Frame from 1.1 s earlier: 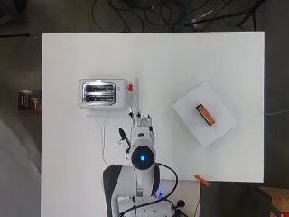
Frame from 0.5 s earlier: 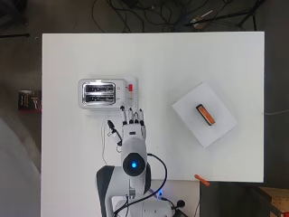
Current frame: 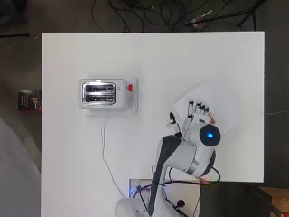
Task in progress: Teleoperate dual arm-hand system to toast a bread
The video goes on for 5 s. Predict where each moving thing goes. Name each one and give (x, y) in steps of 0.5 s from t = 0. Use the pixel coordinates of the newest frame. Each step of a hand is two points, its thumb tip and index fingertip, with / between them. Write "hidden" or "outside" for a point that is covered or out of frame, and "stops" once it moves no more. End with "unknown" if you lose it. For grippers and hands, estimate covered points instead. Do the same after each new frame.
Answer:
slice of bread with orange crust: (206, 115) (206, 115) (207, 114) (207, 113) (178, 96) (114, 92) (77, 85) (98, 84) (101, 89) stops
white five-fingered robot hand: (171, 113)/(191, 102) (200, 114)/(220, 100) (193, 111)/(204, 95) (209, 120)/(214, 109) (182, 103)/(184, 91) (121, 97)/(118, 85) (84, 89)/(78, 77) (104, 89)/(101, 75) (130, 80)/(148, 61) (126, 82)/(140, 64) (130, 86)/(147, 78)

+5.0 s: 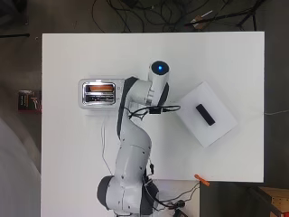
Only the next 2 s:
white five-fingered robot hand: (130, 86)/(147, 78) (131, 87)/(145, 71) (129, 89)/(144, 74) (112, 94)/(124, 70) (107, 104)/(119, 81)

